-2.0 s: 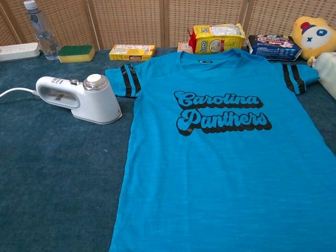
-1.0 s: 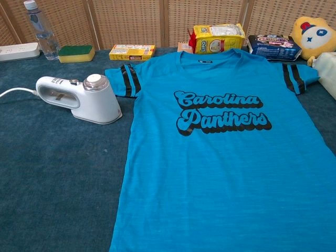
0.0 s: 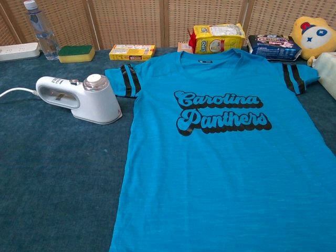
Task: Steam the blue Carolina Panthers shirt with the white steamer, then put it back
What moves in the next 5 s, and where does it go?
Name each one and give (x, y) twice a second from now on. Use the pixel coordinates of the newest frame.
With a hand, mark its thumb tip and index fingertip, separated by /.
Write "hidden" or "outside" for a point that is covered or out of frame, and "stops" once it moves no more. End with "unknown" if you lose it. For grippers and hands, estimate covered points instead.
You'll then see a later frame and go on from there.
left robot hand: outside outside outside outside outside outside outside outside (0, 94)/(15, 45) (25, 94)/(54, 49) (51, 94)/(72, 55)
right robot hand: outside outside (335, 171)/(333, 154) (335, 179)/(315, 157) (335, 185)/(307, 169) (335, 187)/(321, 183) (333, 184)/(323, 180) (330, 180)/(324, 176) (325, 177)/(320, 174) (319, 174)/(313, 172) (326, 169)/(321, 166)

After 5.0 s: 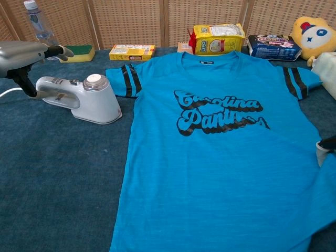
white handheld steamer: (82, 99) (82, 99) (86, 97) (88, 96) (89, 92) (105, 87) (137, 102) (175, 129) (202, 144) (180, 132) (170, 127)
blue Carolina Panthers shirt: (224, 153) (225, 153) (228, 153) (228, 153) stops
left robot hand: (51, 94)/(72, 55) (64, 97)/(88, 61) (76, 94)/(92, 73) (79, 93)/(88, 77) (79, 90)/(86, 72) (92, 86)/(100, 65) (123, 100)/(132, 78) (162, 126)/(171, 104) (187, 140)/(196, 119) (166, 127)/(174, 107) (156, 122)/(163, 103)
right robot hand: (326, 169)/(321, 166) (333, 165)/(328, 163) (335, 163)/(334, 159) (335, 161)/(335, 157) (335, 159)/(335, 154) (335, 157)/(335, 152) outside outside outside outside outside

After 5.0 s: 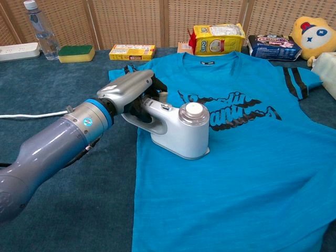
white handheld steamer: (170, 127) (209, 145) (184, 132) (160, 113) (166, 119) (188, 143) (191, 155) (184, 138) (181, 121) (183, 111) (188, 111)
left robot hand: (156, 122)/(163, 103) (192, 138)/(200, 118) (170, 126)/(177, 107) (150, 110)/(152, 91) (155, 115)/(158, 96) (172, 136)/(179, 116) (173, 147)/(182, 126) (169, 132)/(176, 112) (168, 117)/(172, 97) (171, 105)/(175, 86) (176, 107)/(180, 88)

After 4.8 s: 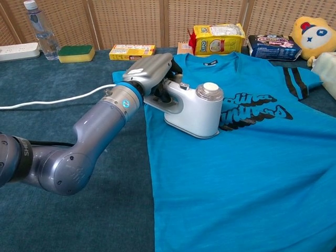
white handheld steamer: (186, 108) (192, 115) (199, 134) (205, 155) (176, 140) (117, 108) (81, 95) (75, 95) (86, 98) (91, 100) (91, 100)
left robot hand: (174, 102)/(178, 83) (180, 115)/(184, 96) (185, 130)/(192, 110) (188, 148)/(198, 127) (159, 132)/(169, 111) (102, 103)/(107, 83) (66, 92)/(70, 72) (63, 93)/(66, 74) (76, 97)/(78, 79) (82, 100)/(90, 81) (81, 100)/(91, 65)
right robot hand: outside outside outside outside outside (335, 165)/(332, 151) (335, 161)/(323, 136) (335, 156)/(321, 123) (335, 153)/(326, 119) (335, 152)/(326, 116) (335, 150)/(326, 114)

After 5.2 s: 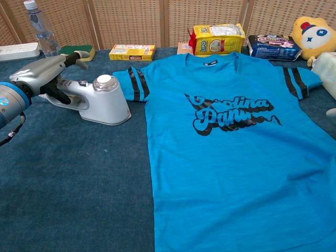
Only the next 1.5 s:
left robot hand: (80, 100)/(89, 55) (77, 99)/(87, 51) (64, 98)/(72, 45) (43, 99)/(51, 40)

